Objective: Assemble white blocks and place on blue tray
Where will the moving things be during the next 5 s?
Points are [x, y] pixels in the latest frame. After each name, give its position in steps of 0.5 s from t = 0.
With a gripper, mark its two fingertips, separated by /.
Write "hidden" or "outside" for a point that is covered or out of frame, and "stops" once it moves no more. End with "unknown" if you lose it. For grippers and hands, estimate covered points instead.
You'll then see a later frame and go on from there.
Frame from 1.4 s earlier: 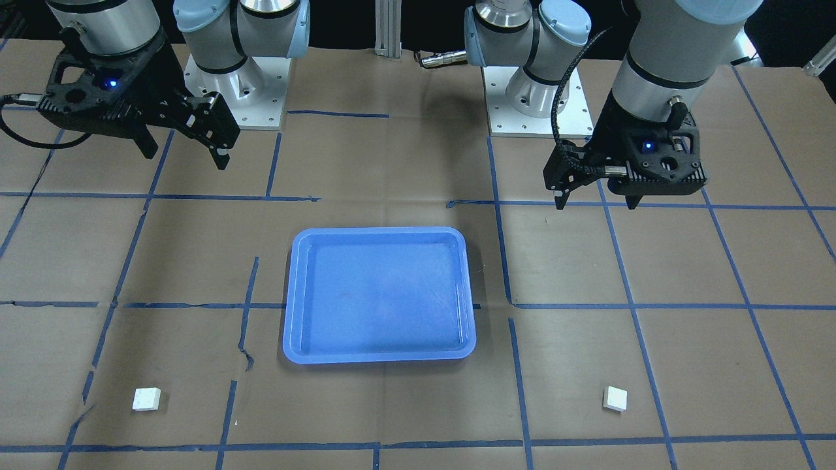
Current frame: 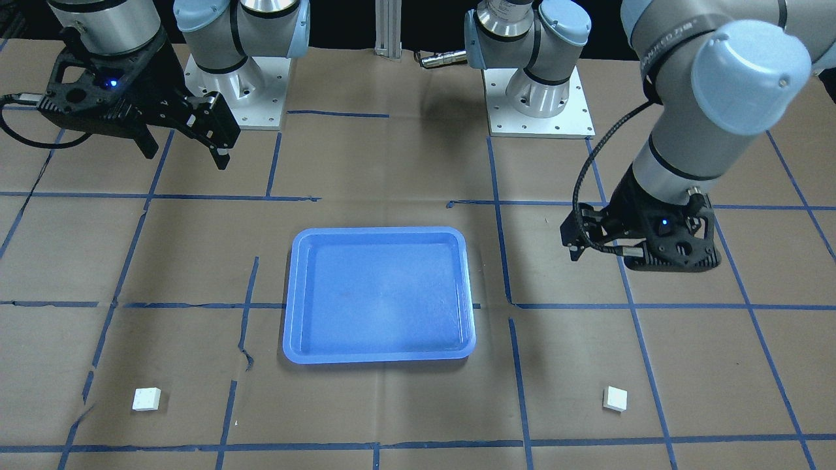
robot's left gripper: [641, 298]/[580, 296] [652, 376]/[597, 372] [634, 397]/[586, 388] [626, 399]/[584, 385] [622, 397]/[588, 386] [618, 395]/[598, 390] [572, 379]/[551, 376] [449, 324]/[429, 319] [413, 298]/[395, 294] [411, 304]/[393, 300] [411, 302]/[395, 294]
robot's right gripper: [223, 165]/[158, 155] [225, 165]/[158, 158] [228, 164]/[158, 174] [224, 167]/[161, 200] [206, 202]/[157, 254] [190, 233]/[152, 294] [130, 268]/[107, 332] [83, 302]/[71, 365] [90, 322]/[83, 383] [111, 348]/[101, 407] [128, 363]/[117, 419]

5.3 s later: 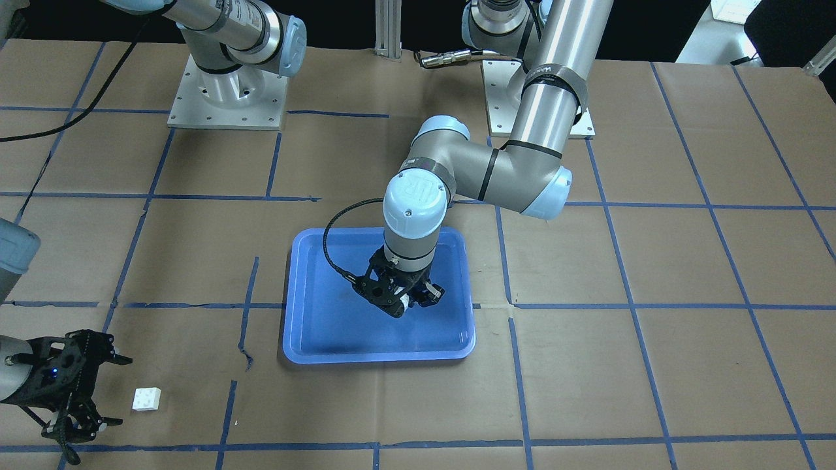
white block: [146, 399] [146, 399] [146, 399] [145, 400] [141, 400] [136, 401] [189, 378] [248, 353] [294, 334] [340, 314] [368, 301]
robot's left gripper: [407, 300]/[397, 287] [399, 298]/[397, 282] [399, 301]/[398, 283] [399, 311]/[398, 274] [428, 301]/[421, 254] [495, 256]/[471, 206] [528, 217]/[483, 177] [574, 201]/[513, 184] [613, 180]/[551, 173] [619, 185]/[556, 179] [618, 186]/[556, 180]
robot's right gripper: [135, 364]/[124, 419] [146, 360]/[137, 413] [145, 366]/[135, 417] [145, 375]/[137, 411] [143, 384]/[138, 405] [131, 389]/[125, 411] [166, 374]/[162, 396] [255, 334]/[255, 355] [318, 298]/[316, 316] [349, 293]/[346, 310] [363, 291]/[361, 308]

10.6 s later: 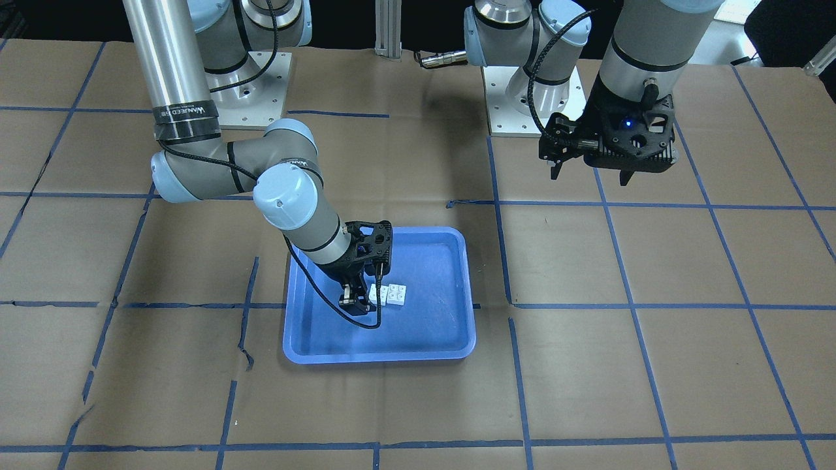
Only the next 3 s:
robot's left gripper: [617, 182]/[555, 176] [617, 184]/[554, 179] [618, 186]/[556, 180] [615, 188]/[553, 182] [612, 182]/[550, 176] [600, 166]/[539, 158] [595, 156]/[533, 152]
robot's right gripper: [376, 275]/[373, 307] [373, 266]/[367, 309] [359, 250]/[340, 294] [329, 242]/[287, 278] [284, 208]/[224, 231] [244, 167]/[179, 177] [223, 153]/[156, 151]

